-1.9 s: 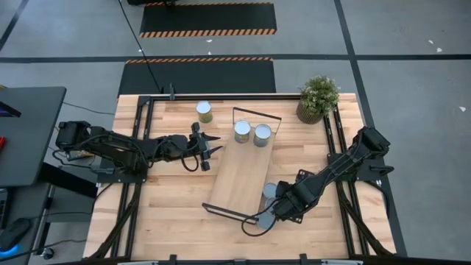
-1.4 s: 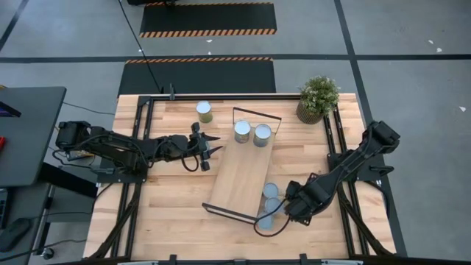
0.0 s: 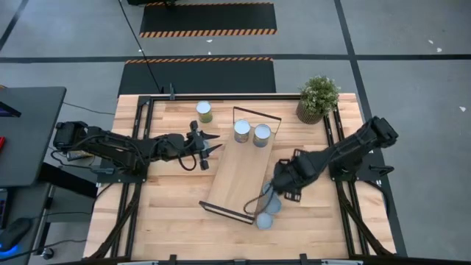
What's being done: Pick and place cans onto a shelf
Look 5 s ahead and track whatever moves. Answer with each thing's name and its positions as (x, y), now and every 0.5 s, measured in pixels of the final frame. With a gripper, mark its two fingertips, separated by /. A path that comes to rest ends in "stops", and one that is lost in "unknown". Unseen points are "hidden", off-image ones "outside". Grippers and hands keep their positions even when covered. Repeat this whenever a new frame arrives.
robot's left gripper: (220, 136)/(222, 144) (222, 141)/(223, 149) (221, 141)/(223, 149) (221, 141)/(223, 149) (221, 141)/(223, 149) (221, 141)/(223, 149) (221, 142)/(223, 150) (221, 141)/(222, 149) (212, 118)/(216, 125) (194, 117)/(203, 126) (199, 112)/(209, 121)
robot's right gripper: (290, 185)/(294, 169) (267, 169)/(269, 154) (261, 165)/(263, 150) (258, 163)/(262, 147) (256, 158)/(264, 143) (250, 154)/(258, 138) (256, 163)/(258, 145) (258, 159)/(260, 142) (271, 164)/(276, 146) (276, 167)/(282, 149) (274, 169)/(278, 151)

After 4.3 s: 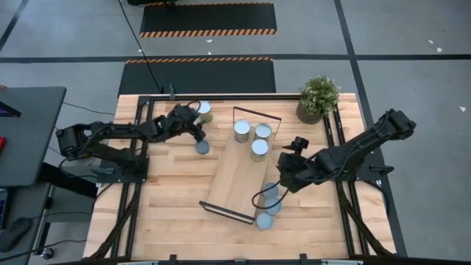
tall green can: (205, 112) (207, 111) (209, 111) (211, 111) (215, 111) (218, 111) (222, 110) (222, 114) (217, 133) (226, 152) (235, 152)
robot's left gripper: (200, 115)/(206, 122) (196, 112)/(206, 121) (201, 110)/(211, 119) (205, 105)/(215, 115) (209, 104)/(218, 115) (211, 104)/(220, 116) (220, 102)/(228, 113) (219, 102)/(226, 113) (217, 125)/(220, 137) (228, 142)/(227, 157) (232, 144)/(234, 161)

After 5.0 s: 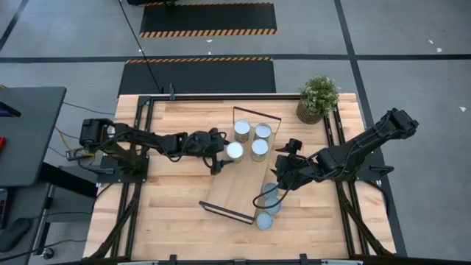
robot's left gripper: (232, 144)/(234, 161) (230, 138)/(234, 156) (226, 131)/(231, 149) (223, 129)/(230, 147) (224, 129)/(230, 146) (224, 128)/(231, 145) (225, 132)/(232, 150) (220, 139)/(225, 154) (210, 132)/(216, 146) stops
robot's right gripper: (271, 169)/(276, 151) (271, 169)/(275, 151) (271, 169)/(275, 151) (271, 173)/(275, 155) (269, 159)/(277, 143) (268, 154)/(276, 139) (268, 166)/(274, 149) (276, 202)/(274, 183) (272, 211)/(270, 192) (271, 217)/(268, 196) (276, 217)/(272, 199)

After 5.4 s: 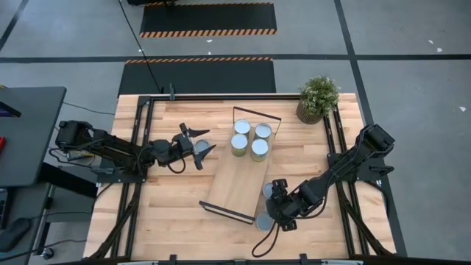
short silver can: (272, 206) hidden hidden hidden hidden (255, 176) (255, 175) (256, 173) (256, 167) stops
robot's right gripper: (275, 216)/(272, 198) (280, 211)/(277, 196) (262, 191)/(261, 175) (256, 184)/(257, 167) (251, 181)/(254, 162) (258, 181)/(261, 162) (263, 186)/(266, 167) (254, 183)/(257, 165) (250, 169)/(255, 152) (249, 175)/(252, 156) (278, 189)/(281, 171)

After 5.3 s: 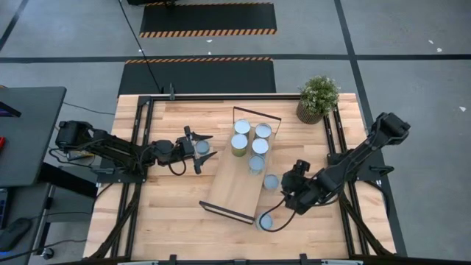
short silver can: (271, 183) (271, 183) (271, 183) (269, 184) (260, 188) (254, 189) (253, 186) stops
robot's right gripper: (281, 192)/(286, 174) (274, 193)/(278, 175) (268, 190)/(272, 173) (269, 192)/(271, 178) (256, 196)/(260, 181) (248, 191)/(256, 178) (248, 190)/(256, 176) (247, 189)/(256, 175) (253, 187)/(261, 171) (271, 215)/(272, 196) (269, 231)/(268, 211)

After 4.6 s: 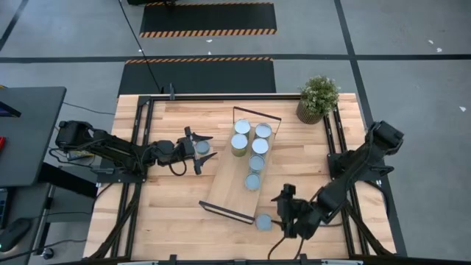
short silver can: (264, 222) (264, 222) (264, 222) (264, 222) (265, 221) (266, 219) (265, 207) (258, 180) (238, 168) (227, 172) (227, 171)
robot's left gripper: (213, 138)/(217, 152) (213, 138)/(217, 152) (213, 138)/(217, 153) (213, 138)/(217, 153) (213, 138)/(217, 153) (213, 138)/(217, 153) (213, 139)/(217, 154) (215, 145)/(217, 160) (206, 142)/(208, 157) stops
robot's right gripper: (271, 220)/(271, 201) (269, 231)/(267, 210) (278, 231)/(274, 211) (273, 228)/(270, 208) (266, 231)/(263, 212) (262, 229)/(259, 211) (269, 217)/(267, 200) (255, 187)/(255, 170) (233, 176)/(233, 159) (224, 180)/(224, 165) (224, 180)/(224, 165)

